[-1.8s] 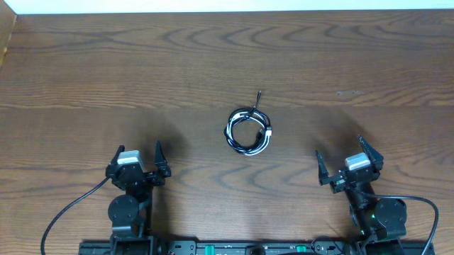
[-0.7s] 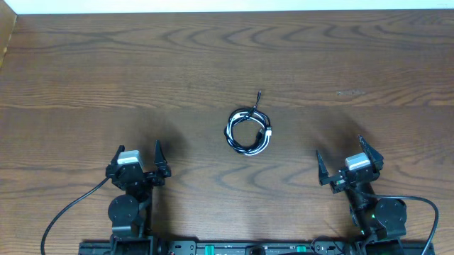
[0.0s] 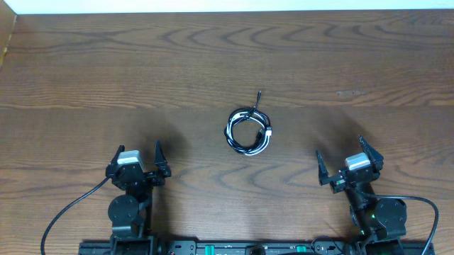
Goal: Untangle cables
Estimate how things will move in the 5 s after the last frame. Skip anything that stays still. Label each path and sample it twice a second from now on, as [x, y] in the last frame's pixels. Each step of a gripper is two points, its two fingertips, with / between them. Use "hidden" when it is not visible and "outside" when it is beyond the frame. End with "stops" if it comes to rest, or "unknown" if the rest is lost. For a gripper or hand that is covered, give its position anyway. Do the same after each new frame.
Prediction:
robot's left gripper: [125, 147]/[158, 143] [125, 147]/[158, 143] [125, 147]/[158, 143] [125, 147]/[158, 143] [125, 147]/[158, 143] [125, 149]/[158, 145] [126, 150]/[159, 146] [131, 139]/[164, 136] [148, 128]/[178, 129] [173, 112]/[201, 117] [186, 95]/[211, 103]
robot's right gripper: [318, 151]/[356, 137] [318, 151]/[356, 137] [318, 151]/[356, 137] [318, 151]/[356, 137] [317, 151]/[355, 137] [316, 153]/[354, 138] [316, 148]/[354, 132] [311, 139]/[347, 120] [302, 129]/[335, 106] [292, 114]/[321, 91] [290, 107]/[317, 86]

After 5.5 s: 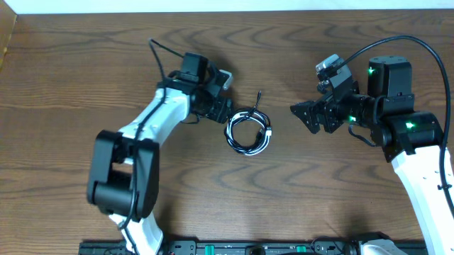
black cable: [248, 128] [246, 127] [244, 126] [236, 115] [228, 104] [228, 93] [237, 91] [238, 91] [235, 91] [231, 92] [227, 96]
white cable: [249, 132] [248, 132] [246, 131] [234, 120] [224, 109] [221, 97] [230, 93] [229, 95] [226, 96] stops
robot's left gripper: [217, 107]/[233, 113] [225, 112]/[236, 117] [229, 116]/[230, 117] [218, 98]/[219, 99] [222, 92]/[223, 92] [221, 80]/[221, 80] [235, 77]/[236, 76] stops
robot's right gripper: [292, 108]/[316, 89] [293, 107]/[316, 89] [293, 107]/[316, 90] [293, 100]/[314, 88] [271, 95]/[289, 88] [250, 100]/[266, 93] [233, 92]/[247, 87] [242, 83]/[254, 82] [230, 84]/[239, 85] [220, 85]/[226, 86] [220, 99]/[220, 99]

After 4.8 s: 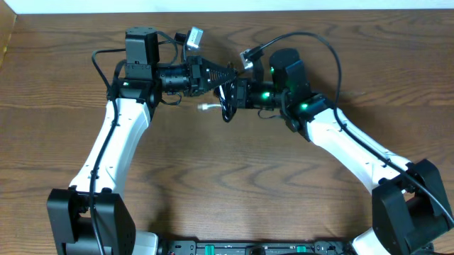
black cable: [229, 93] [224, 100] [229, 107] [236, 106] [225, 97] [213, 99] [214, 97] [213, 99] [224, 92] [235, 84] [242, 81]
white cable: [221, 97] [229, 98] [247, 104] [257, 109] [234, 118] [223, 106] [220, 96] [219, 98] [229, 96] [239, 93] [246, 92]
robot's left gripper: [234, 75]/[234, 74] [224, 84]/[224, 84] [216, 100]/[217, 99] [225, 96]/[225, 97] [229, 86]/[229, 86] [212, 72]/[212, 71] [208, 71]/[209, 69] [208, 72]/[208, 71] [204, 84]/[213, 81] [203, 105]/[216, 107] [231, 103]/[243, 115]
robot's right gripper: [215, 93]/[218, 93] [243, 93]/[243, 93] [274, 90]/[274, 90] [309, 94]/[309, 94] [281, 96]/[300, 90] [228, 117]/[240, 99] [217, 116]/[226, 106] [222, 104]/[222, 104] [240, 101]/[240, 101] [255, 86]/[255, 86] [250, 81]/[250, 81]

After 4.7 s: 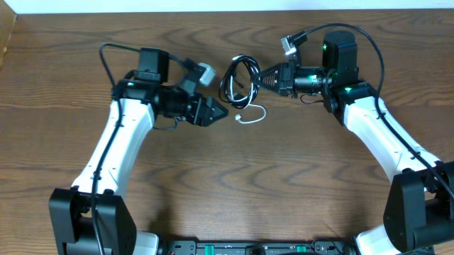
black cable: [239, 81] [243, 81] [251, 88] [253, 99] [252, 96] [252, 95] [255, 95] [258, 98] [254, 100] [240, 102] [225, 104]
white cable: [243, 91] [249, 92] [257, 98] [255, 102] [256, 99] [256, 99] [257, 98] [259, 99] [254, 101] [241, 103] [228, 104]
robot's left gripper: [215, 106]/[228, 113] [231, 103]/[244, 114] [228, 101]/[242, 108] [235, 101]/[244, 106] [233, 103]/[240, 106] [237, 101]/[244, 104] [237, 100]/[244, 103] [240, 100]/[241, 101] [233, 107]/[234, 108] [235, 112]/[236, 113] [221, 93]/[222, 93]
robot's right gripper: [252, 79]/[252, 79] [250, 81]/[250, 81] [255, 87]/[255, 87] [252, 88]/[252, 88] [254, 84]/[254, 84] [254, 83]/[254, 83] [254, 82]/[254, 82] [252, 86]/[252, 86] [262, 107]/[263, 107] [249, 97]/[257, 97] [236, 99]/[243, 98]

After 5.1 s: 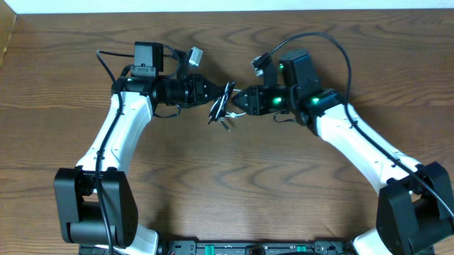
black cable: [222, 105] [242, 104] [261, 103] [290, 117] [272, 120] [262, 116] [256, 114] [252, 115] [250, 116] [248, 118] [229, 123]
white cable: [226, 105] [242, 106] [259, 107] [274, 116] [263, 118] [252, 117] [247, 117] [245, 117] [241, 120] [235, 124] [228, 137]
robot's left gripper: [223, 92]/[224, 92] [229, 88]/[229, 87] [227, 84]/[227, 83] [200, 76]/[200, 75] [232, 96]/[240, 96] [236, 99]/[246, 101] [241, 95]/[254, 100] [243, 92]/[253, 96] [242, 96]/[243, 96] [217, 102]/[218, 102] [215, 109]/[216, 109]
robot's right gripper: [232, 101]/[239, 100] [230, 91]/[239, 92] [265, 99]/[265, 99] [300, 104]/[300, 104] [275, 109]/[275, 109] [267, 103]/[267, 103] [262, 102]/[262, 102] [260, 101]/[260, 101] [258, 102]/[258, 102] [266, 112]/[266, 112] [278, 116]/[288, 115]

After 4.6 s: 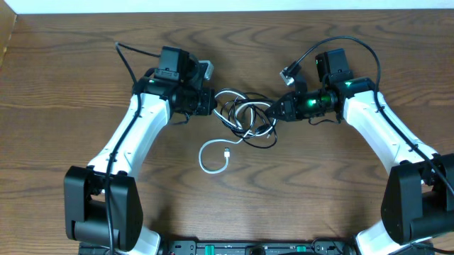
black cable: [248, 118] [231, 121] [238, 112] [235, 107] [225, 104] [240, 108] [207, 87] [216, 91] [219, 92] [222, 96] [253, 97]
white cable: [235, 126] [229, 135] [231, 129] [232, 127] [230, 127] [240, 115] [210, 98] [213, 102] [214, 103] [218, 106] [249, 111]
robot's left gripper: [214, 105]/[215, 105] [220, 108]/[221, 108] [235, 92]/[235, 92] [235, 84]/[236, 84] [235, 84]/[236, 83] [219, 68]/[220, 67] [193, 64]/[193, 64] [208, 79]/[208, 79] [208, 80]/[208, 79] [208, 81]/[208, 81] [197, 91]/[198, 91]
robot's right gripper: [269, 113]/[269, 113] [272, 112]/[283, 110] [241, 107]/[252, 108] [234, 100]/[242, 102] [209, 112]/[216, 113] [237, 115]/[239, 116] [290, 115]/[296, 118] [247, 94]/[256, 94] [214, 102]/[224, 103] [225, 107]/[225, 107] [279, 103]/[279, 103]

